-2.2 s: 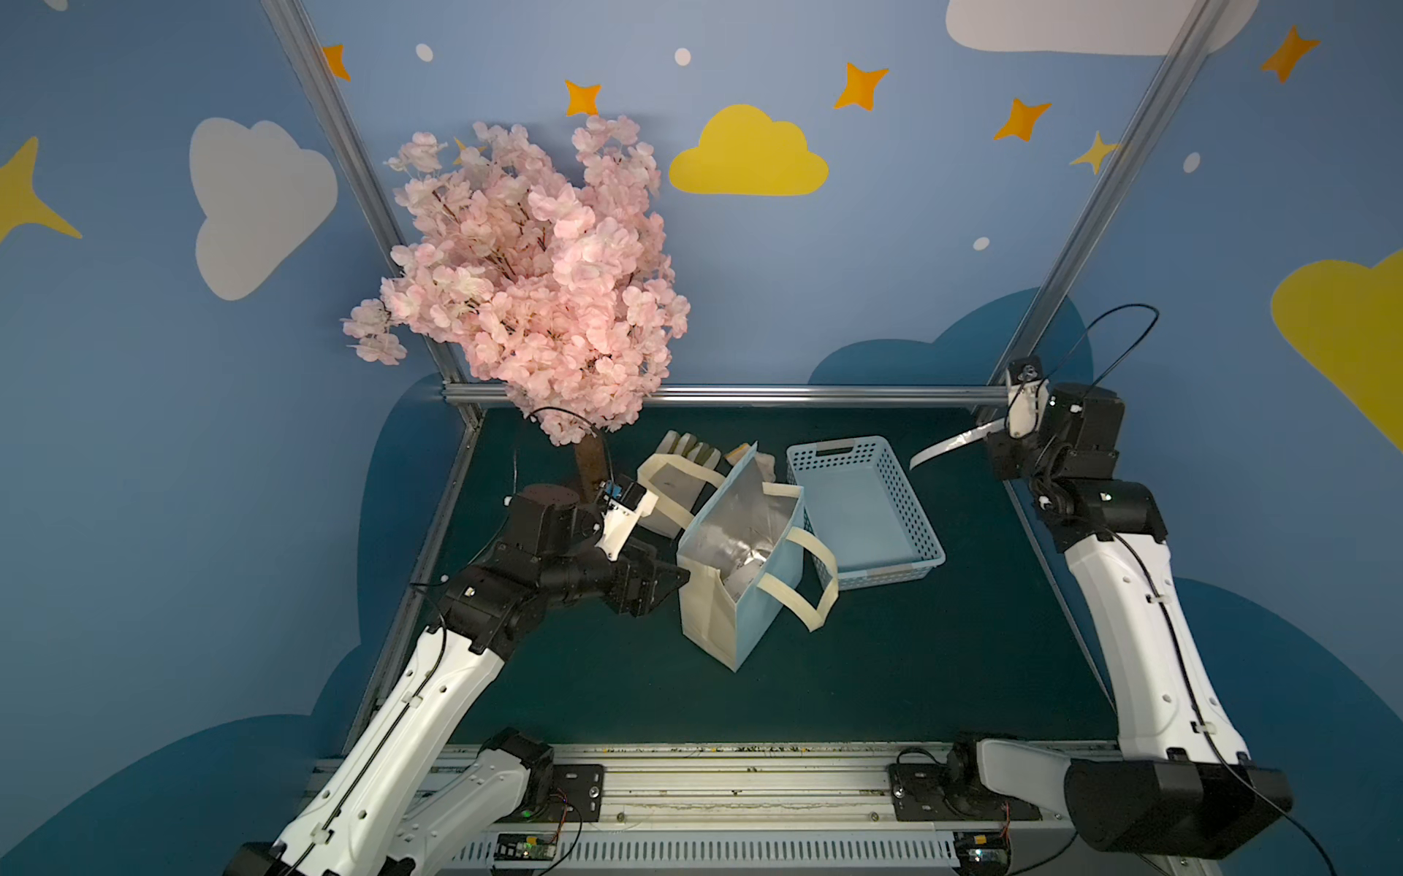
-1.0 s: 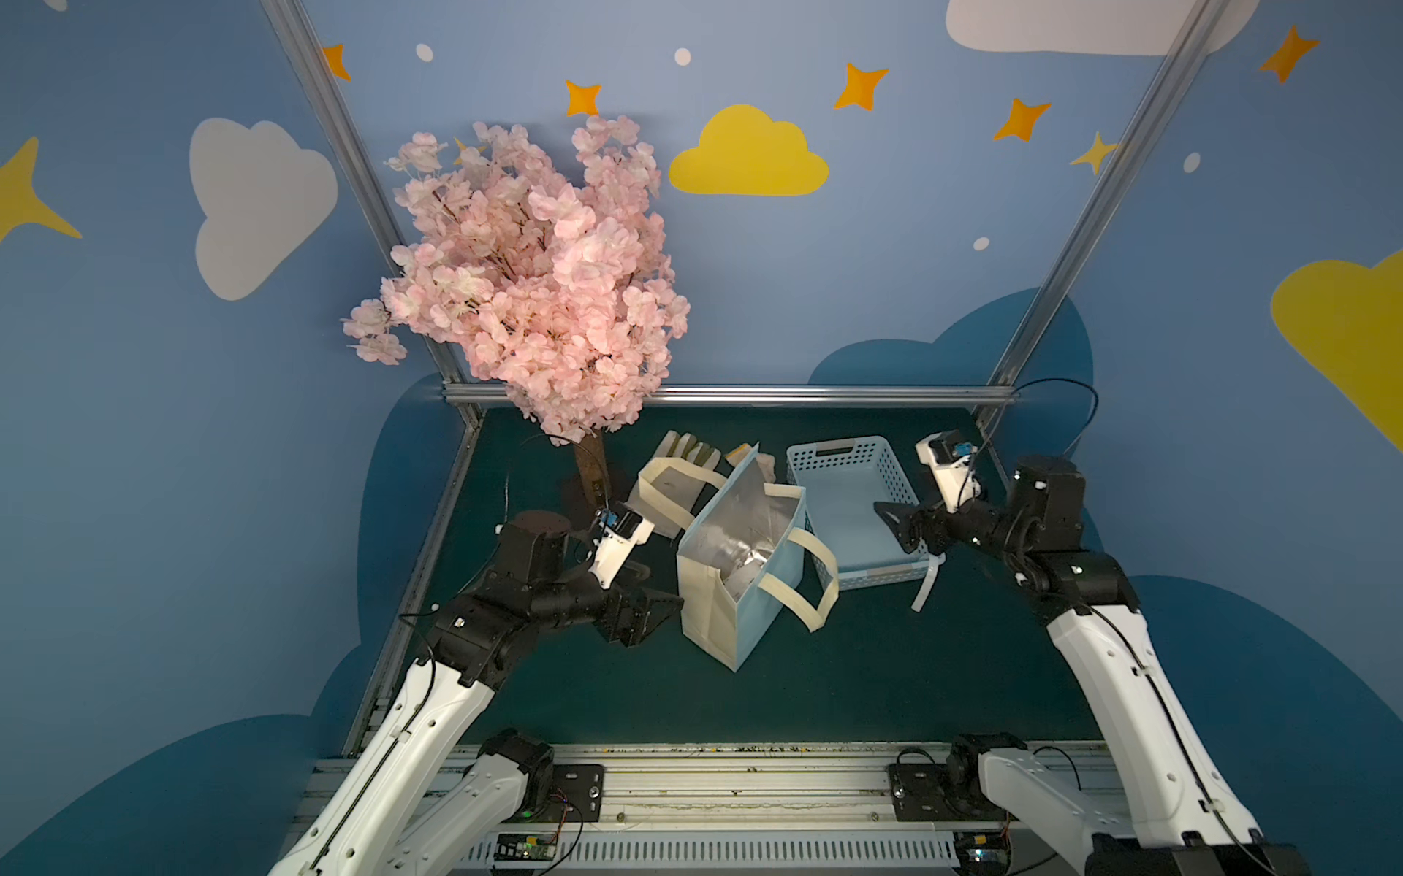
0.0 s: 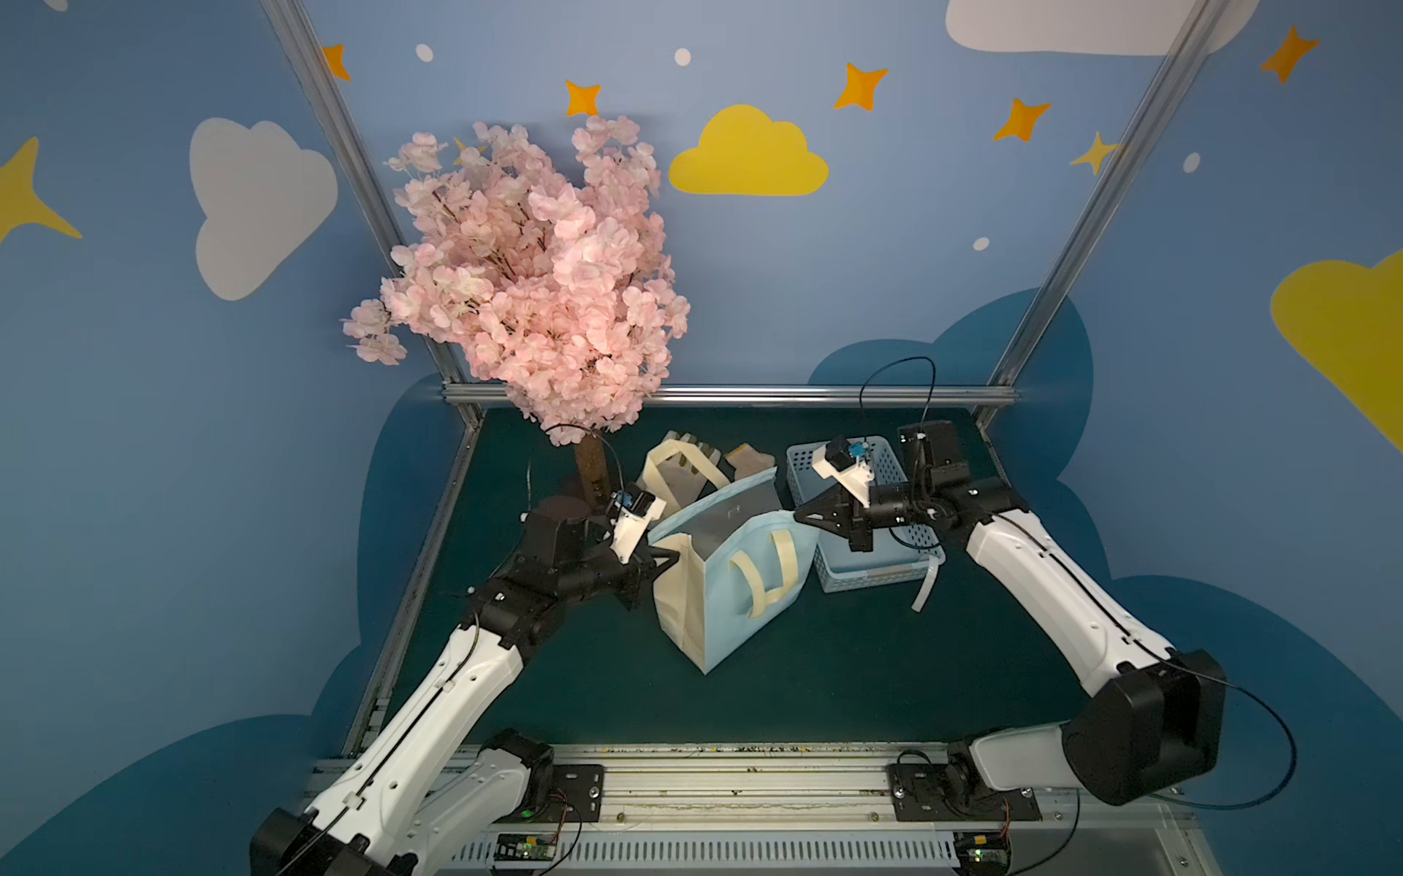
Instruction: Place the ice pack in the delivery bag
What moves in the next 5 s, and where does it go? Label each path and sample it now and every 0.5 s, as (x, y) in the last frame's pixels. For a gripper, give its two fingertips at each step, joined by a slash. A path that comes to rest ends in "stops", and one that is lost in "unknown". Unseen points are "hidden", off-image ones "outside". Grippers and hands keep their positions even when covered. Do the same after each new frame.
left gripper: (680, 552)/(680, 558) (676, 563)/(676, 570) (674, 572)/(674, 577) (675, 565)/(675, 569) (675, 558)/(675, 564) (677, 567)/(677, 574) (683, 623)/(683, 629) (705, 602)/(705, 607) (692, 576)/(692, 581) (678, 552)/(678, 556) (681, 530)/(681, 535)
right gripper: (794, 512)/(794, 519) (785, 539)/(785, 546) (780, 534)/(776, 556) (768, 485)/(763, 531) (758, 485)/(751, 523) (751, 512)/(749, 523) stops

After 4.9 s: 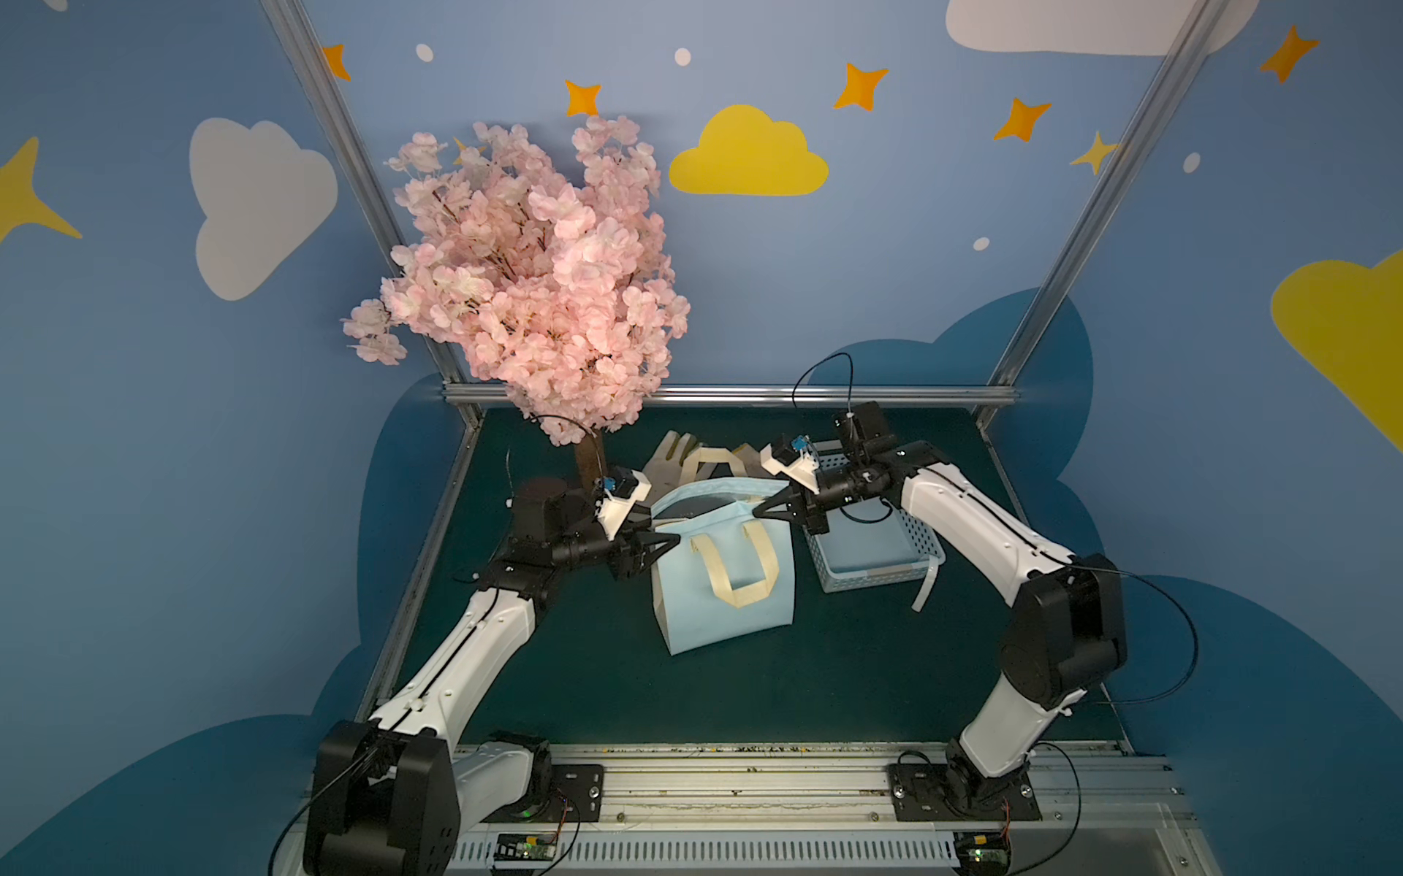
left gripper: (680, 537)/(680, 541) (682, 525)/(682, 529) (682, 524)/(682, 528) (682, 523)/(682, 528) (681, 522)/(681, 526) (679, 519)/(679, 523) (678, 514)/(678, 519) (680, 504)/(680, 510) (697, 500)/(697, 506) stops
right gripper: (752, 510)/(752, 515) (752, 491)/(751, 504) (748, 452)/(746, 479) (714, 473)/(717, 489) (704, 494)/(705, 503) (703, 507)/(703, 513) (702, 507)/(703, 513) (704, 506)/(706, 510) (704, 506)/(706, 510) (704, 506)/(706, 510) (720, 496)/(721, 506)

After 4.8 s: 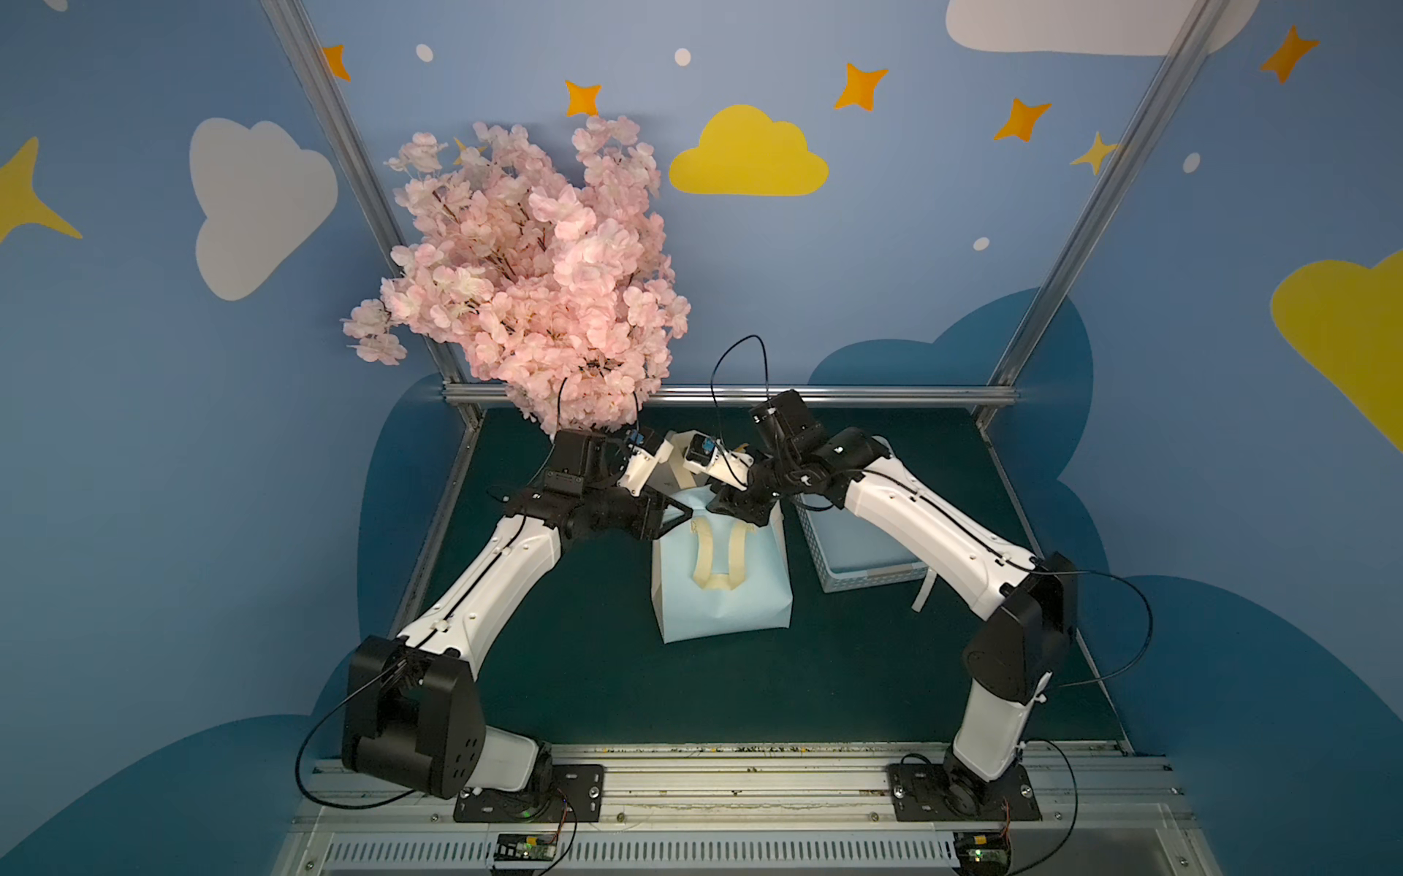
left gripper: (693, 510)/(693, 515) (688, 506)/(688, 510) (688, 506)/(688, 510) (687, 506)/(687, 510) (686, 507)/(686, 511) (682, 517)/(682, 523) (686, 466)/(684, 473) (730, 462)/(726, 471) (738, 480)/(736, 488) (742, 493)/(739, 500) (737, 496)/(735, 502)
right gripper: (704, 506)/(706, 510) (752, 477)/(752, 497) (785, 495)/(776, 530) (771, 497)/(767, 517) (761, 499)/(761, 506) (761, 495)/(761, 502) (758, 495)/(758, 502) (756, 497)/(756, 502) (756, 497)/(756, 502) (761, 495)/(759, 506) (772, 490)/(764, 519)

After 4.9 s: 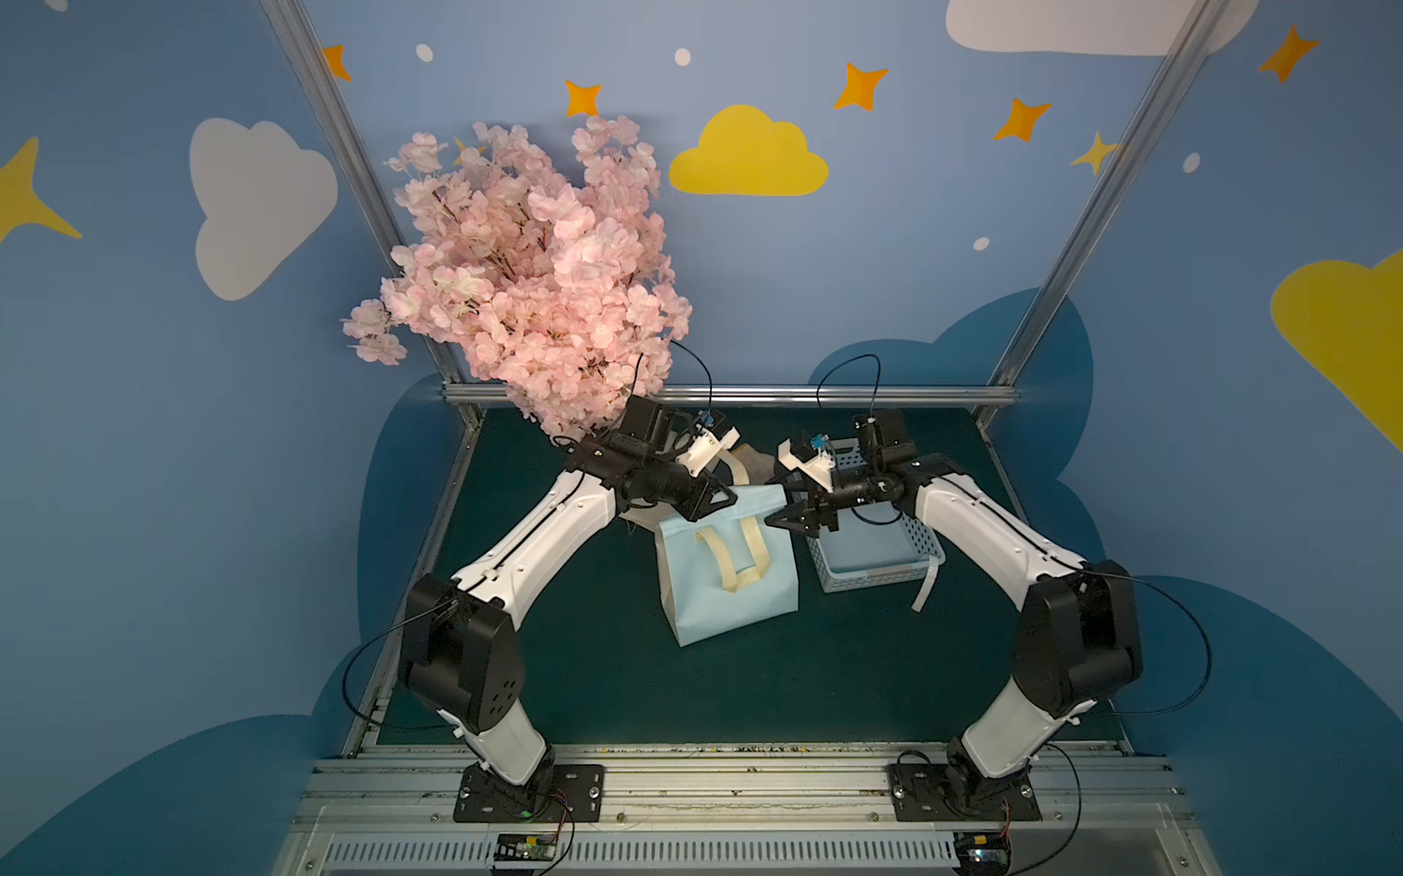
left gripper: (737, 495)/(734, 502) (739, 499)/(737, 506) (724, 513)/(722, 520) (694, 529)/(692, 534) stops
right gripper: (774, 488)/(765, 521) (765, 496)/(762, 511) (761, 499)/(761, 506) (761, 499)/(761, 506) (763, 499)/(763, 506) (766, 497)/(766, 503) (769, 495)/(769, 502) (775, 495)/(775, 502) (771, 472)/(765, 509) (736, 481)/(731, 513) (717, 492)/(714, 516)

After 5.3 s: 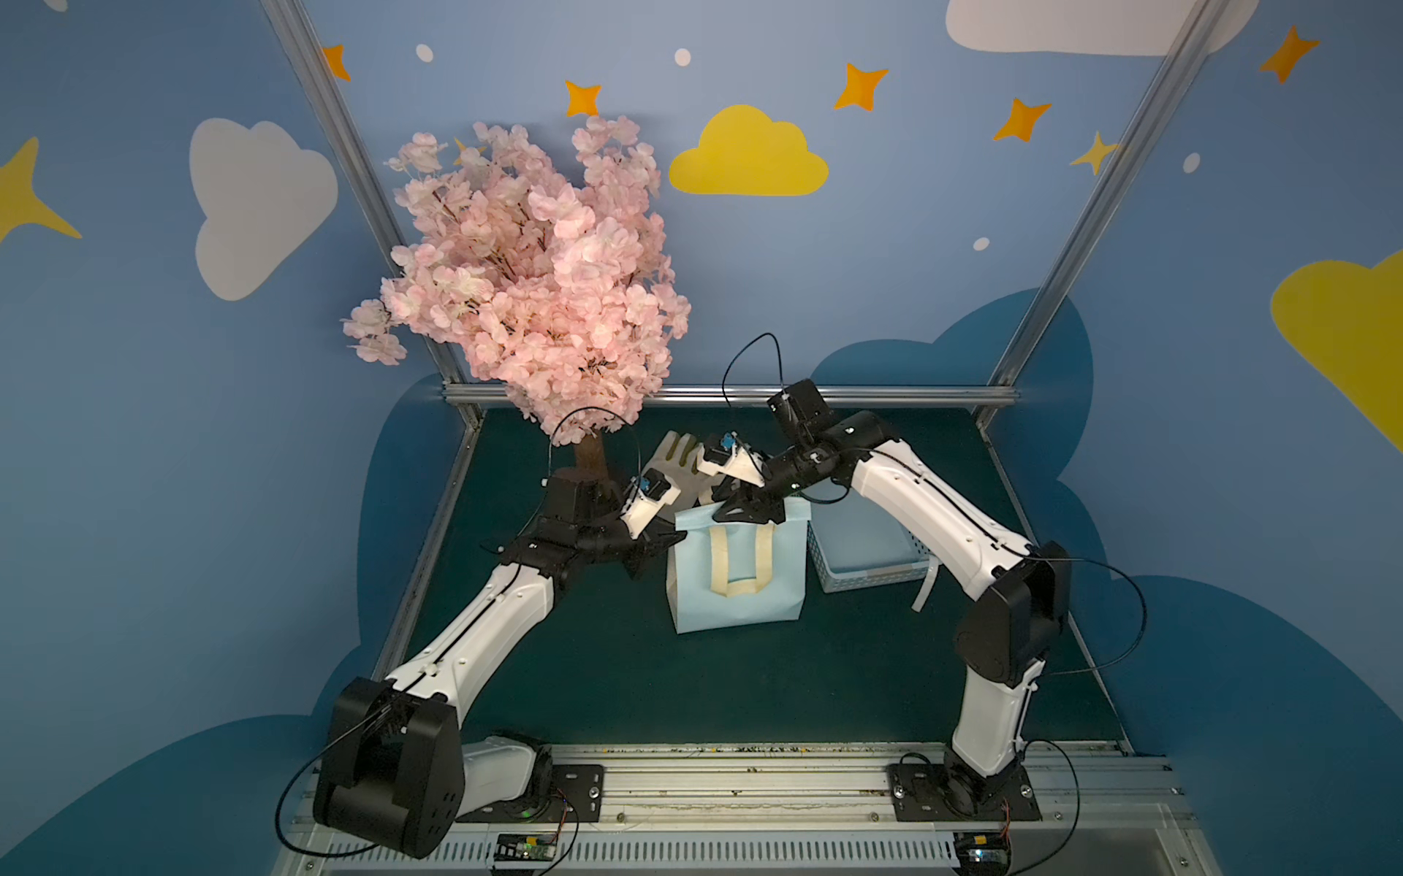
light blue insulated bag: (737, 552) (734, 558) (734, 557) (734, 556) (740, 557) (747, 558) (760, 558) (769, 560) (765, 553) (756, 534) (745, 506)
left gripper: (688, 532)/(686, 539) (680, 532)/(677, 541) (692, 518)/(692, 526) (700, 511)/(700, 520) (707, 510)/(707, 518) (713, 510)/(712, 517) (711, 516)/(705, 526) (700, 523)/(691, 537) (671, 531)/(661, 549) (647, 535)/(632, 560) (642, 532)/(618, 565)
right gripper: (715, 495)/(712, 517) (712, 512)/(712, 519) (714, 509)/(714, 515) (715, 508)/(715, 515) (720, 510)/(720, 517) (728, 512)/(728, 519) (751, 516)/(749, 530) (780, 515)/(777, 539) (786, 508)/(784, 525) (775, 498)/(773, 505) (761, 480)/(761, 486)

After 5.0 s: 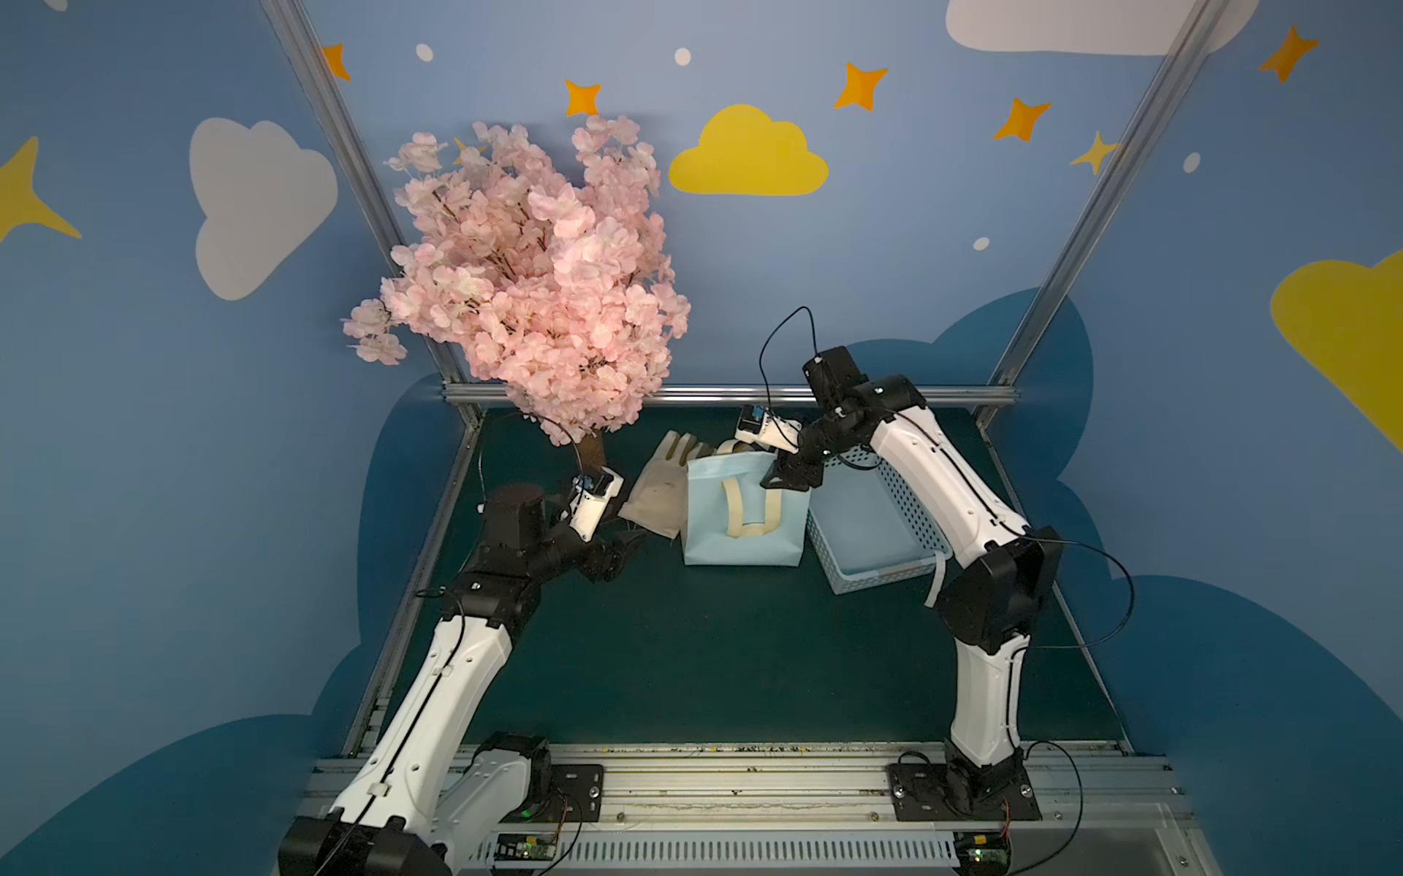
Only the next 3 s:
blue perforated plastic basket: (870, 515) (870, 515) (870, 515) (862, 504) (850, 487) stops
thin white strip: (936, 578) (936, 578) (936, 578) (917, 563) (896, 542) stops
left gripper: (642, 532)/(618, 565) (608, 548)/(598, 580) (570, 566)/(572, 600) (562, 574)/(564, 607) (571, 572)/(574, 602) (592, 562)/(592, 588) (594, 550)/(594, 574)
right gripper: (761, 480)/(761, 486) (846, 454)/(860, 486) (914, 523)/(925, 561) (902, 561)/(904, 593) (881, 550)/(883, 577) stops

